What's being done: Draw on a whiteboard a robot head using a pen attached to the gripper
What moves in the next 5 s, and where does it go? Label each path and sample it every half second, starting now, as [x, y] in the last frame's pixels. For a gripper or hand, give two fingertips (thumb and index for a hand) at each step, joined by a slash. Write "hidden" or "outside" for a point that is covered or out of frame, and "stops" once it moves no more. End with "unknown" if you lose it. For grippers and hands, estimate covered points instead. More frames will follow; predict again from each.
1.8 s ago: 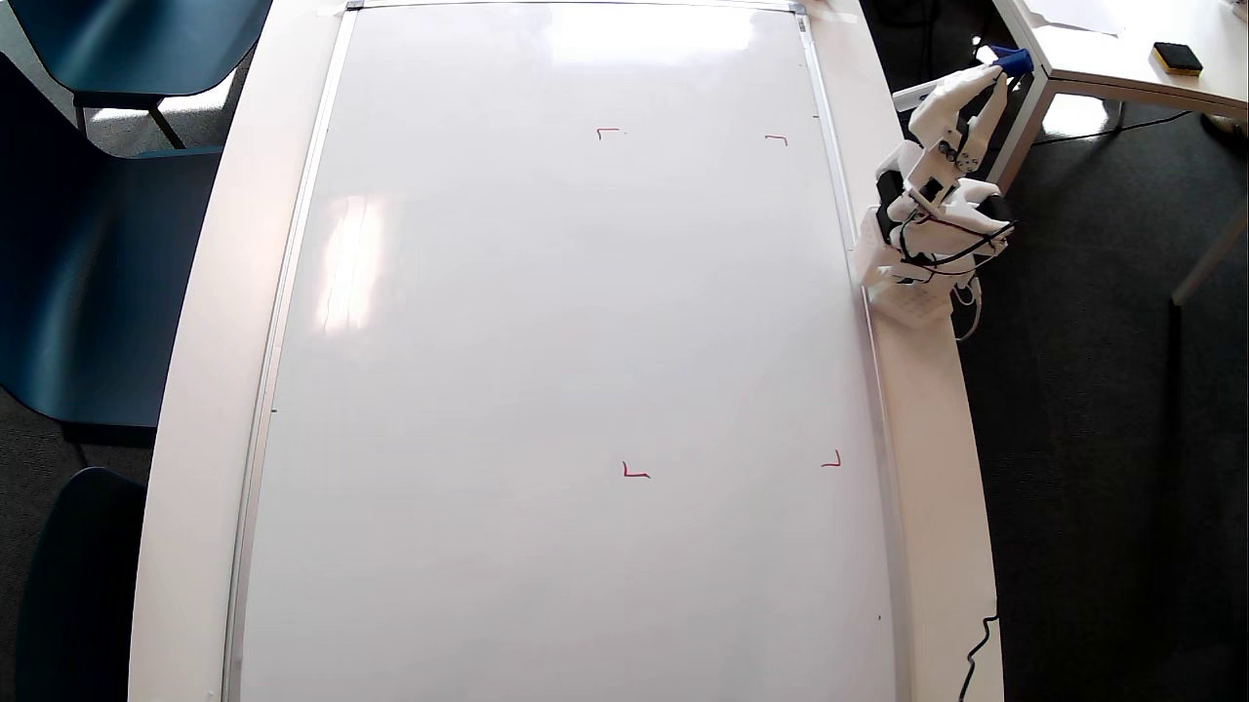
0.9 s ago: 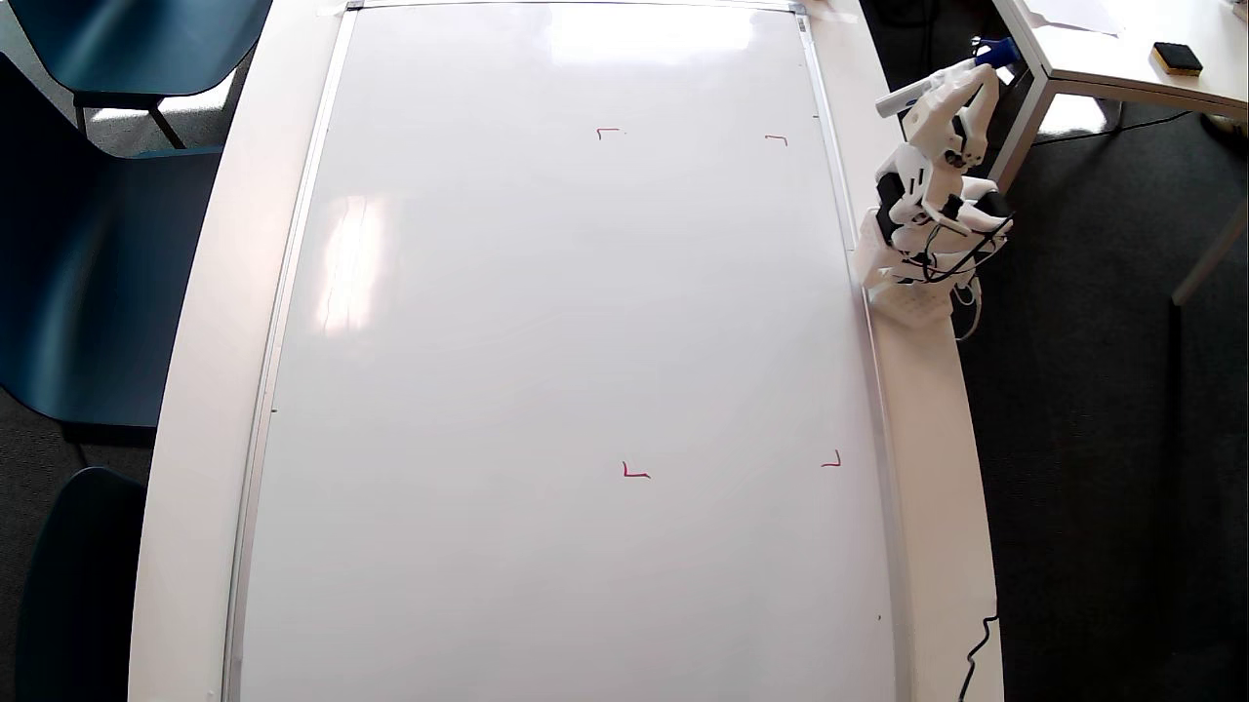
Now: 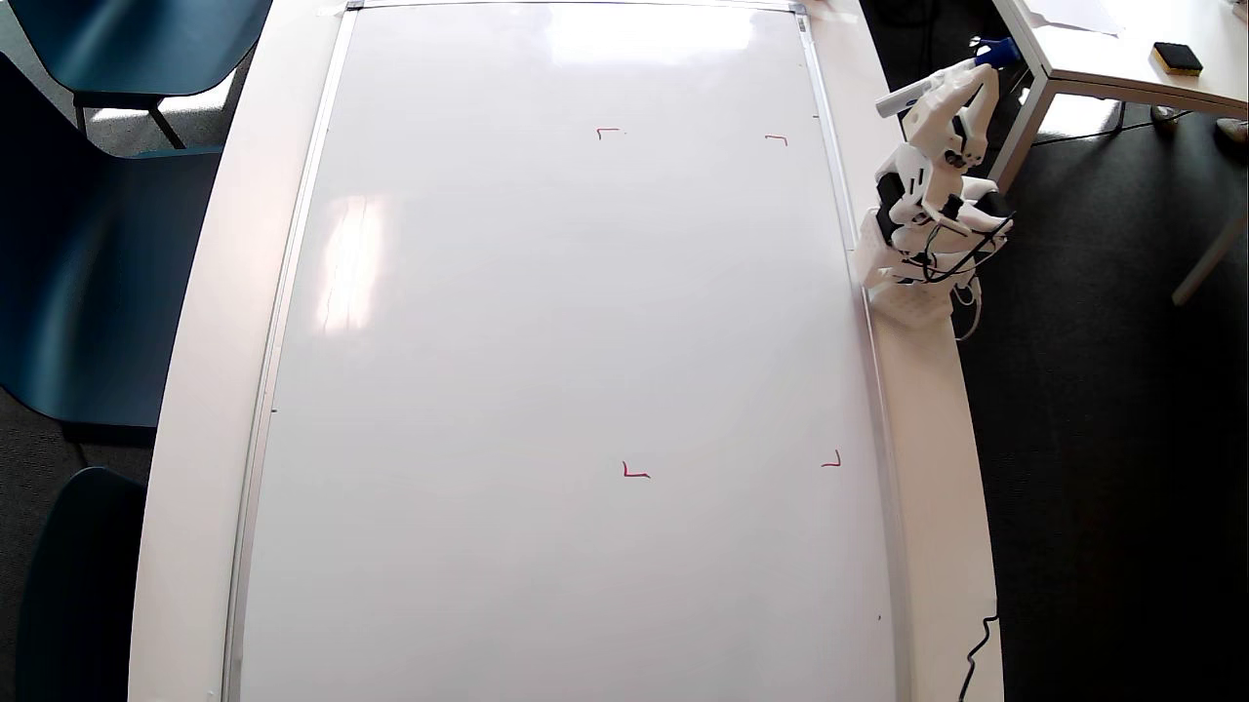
white marker pen: [941, 82] [941, 82] [941, 82] [941, 82] [932, 80] [917, 78] [734, 111] [773, 215] [743, 231] [713, 247] [689, 261]
blue marker cap: [997, 53] [997, 53] [997, 53] [1032, 43] hidden hidden hidden hidden hidden hidden hidden
human hand: outside outside [1233, 90]/[1224, 72] [1104, 62]/[1093, 44] outside outside outside outside outside outside outside
gripper: [997, 73]/[997, 72] [997, 73]/[997, 72] [997, 73]/[997, 72] [997, 73]/[997, 72] [997, 73]/[997, 73] [950, 66]/[950, 66] [715, 118]/[715, 118] [760, 261]/[760, 261] [741, 306]/[741, 306] [679, 342]/[679, 342] [647, 322]/[647, 322]

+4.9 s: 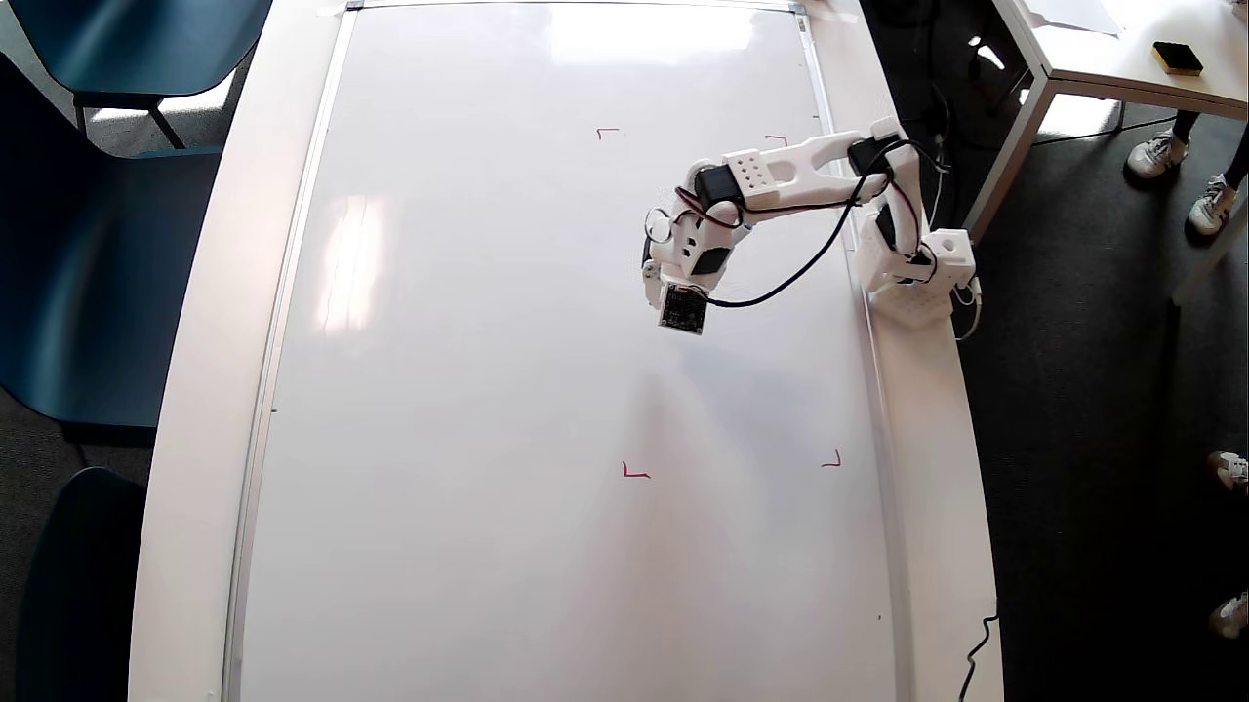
white marker pen: [689, 259] [690, 269] [691, 279] [703, 281] [729, 273] [751, 261] [764, 254] [770, 246] [767, 217] [761, 189] [754, 161]
gripper: [649, 317]/[649, 317] [646, 328]/[646, 328] [647, 334]/[647, 334] [669, 331]/[669, 331] [698, 322]/[698, 322] [724, 312]/[724, 312] [742, 308]/[742, 308] [750, 299]/[750, 299] [734, 260]/[734, 260] [720, 226]/[720, 226] [712, 194]/[712, 194]

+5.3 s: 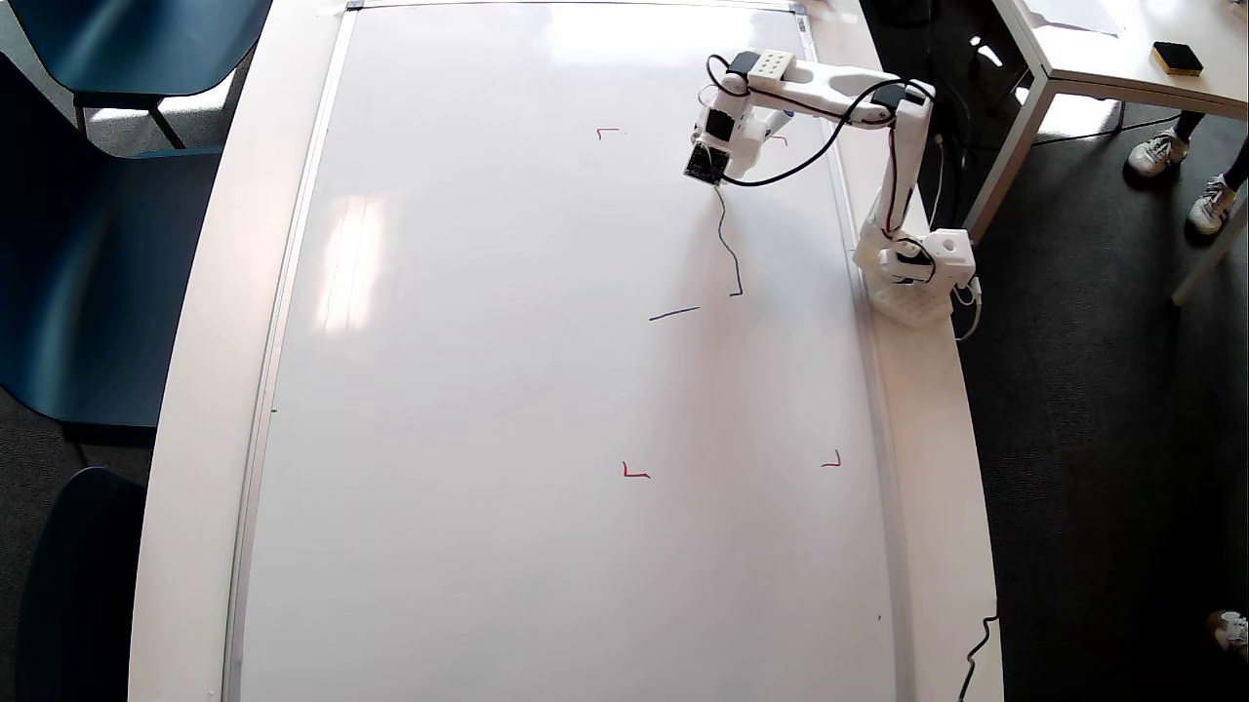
white marker pen: [749, 144] [726, 140] [688, 149] [663, 170] [654, 199] [667, 236] [673, 263] [682, 278] [685, 265] [694, 241] [713, 233]
gripper: [707, 179]/[707, 179] [676, 181]/[676, 181] [648, 198]/[648, 198] [628, 225]/[628, 225] [628, 255]/[628, 255] [648, 292]/[648, 292] [654, 318]/[654, 318] [664, 331]/[664, 331] [663, 328]/[663, 328] [661, 287]/[661, 287] [697, 276]/[697, 276]

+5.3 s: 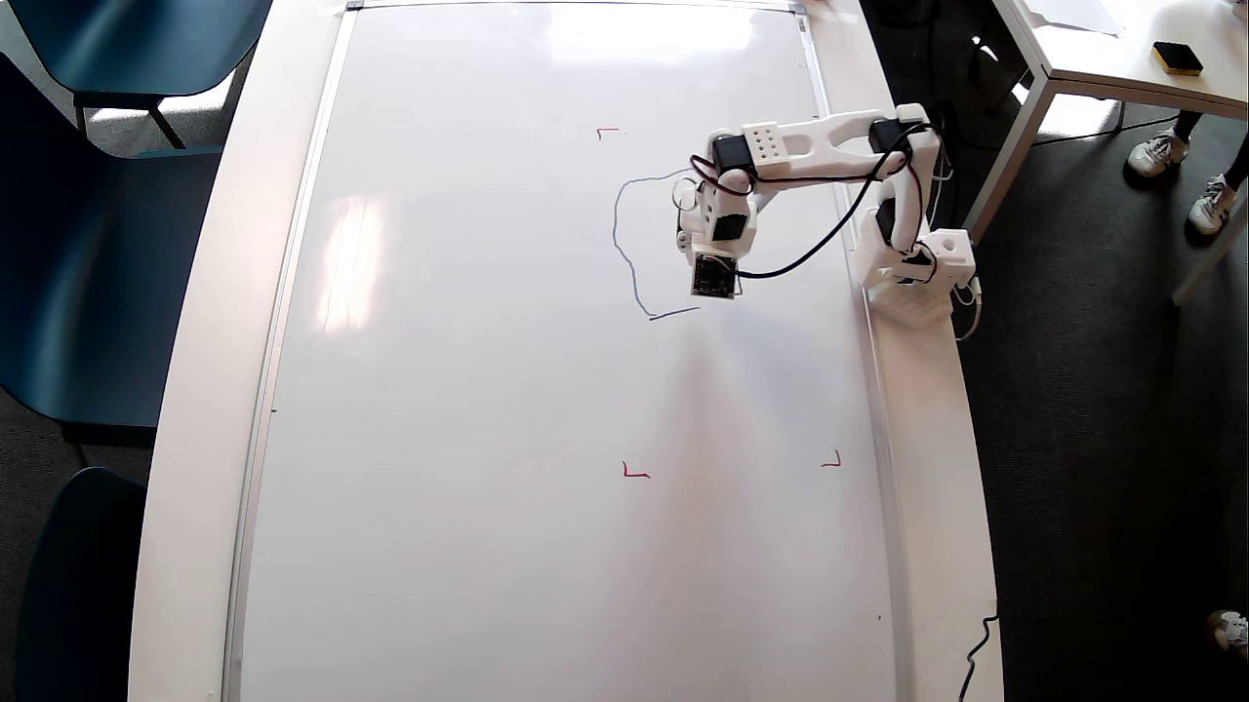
white marker pen: [724, 228] [715, 233] [706, 239] [706, 230] [724, 228] [722, 235] [714, 244] [716, 182] [710, 166] [699, 180] [691, 191]
gripper: [693, 282]/[693, 282] [686, 296]/[686, 296] [667, 296]/[667, 296] [663, 280]/[663, 279] [692, 278]/[692, 278] [695, 292]/[695, 292] [679, 293]/[679, 293] [677, 229]/[677, 229] [670, 223]/[670, 223] [662, 240]/[662, 240] [652, 240]/[652, 240]

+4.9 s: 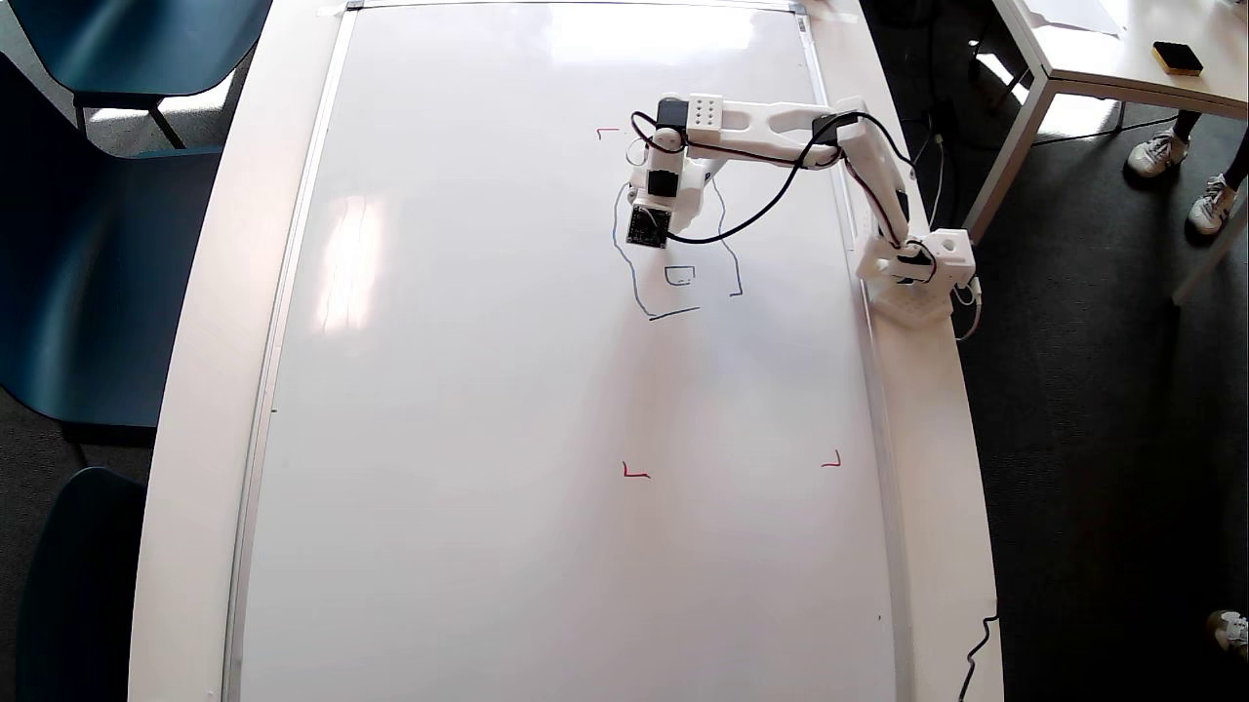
white marker pen: [691, 191] [692, 180] [702, 176] [708, 185] [705, 188] [708, 189] [734, 187] [733, 195] stops
gripper: [652, 240]/[652, 240] [653, 226]/[653, 226] [664, 220]/[664, 220] [675, 229]/[675, 229] [667, 235]/[667, 235] [671, 233]/[671, 233] [712, 239]/[712, 239] [702, 252]/[702, 252] [694, 259]/[694, 259] [685, 257]/[685, 257] [686, 245]/[686, 245]

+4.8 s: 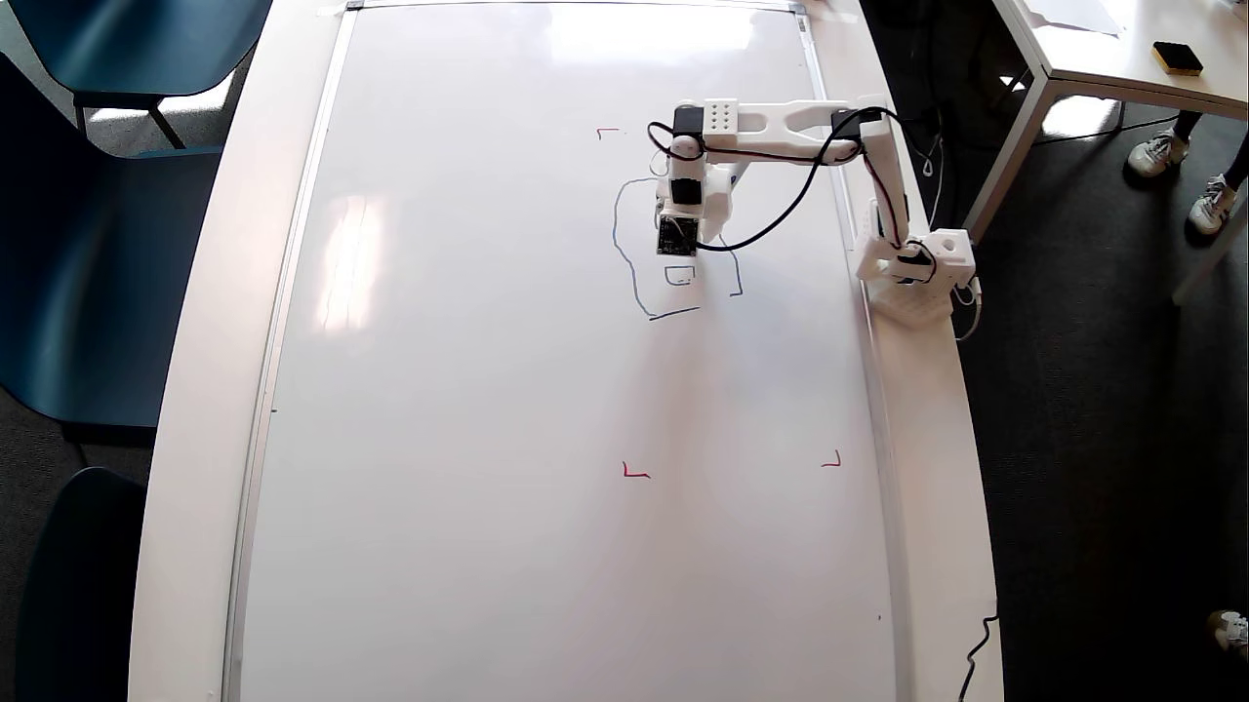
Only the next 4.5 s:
white marker pen: [720, 199] [732, 197] [736, 207] [731, 208] [727, 189] [701, 191] [682, 209] [678, 220] [672, 223] [665, 224]
gripper: [686, 247]/[686, 247] [699, 247]/[699, 246] [703, 256]/[703, 256] [699, 257]/[699, 257] [694, 242]/[694, 242] [664, 244]/[664, 244] [641, 261]/[641, 261] [635, 273]/[635, 273] [630, 278]/[630, 278] [623, 283]/[623, 283]

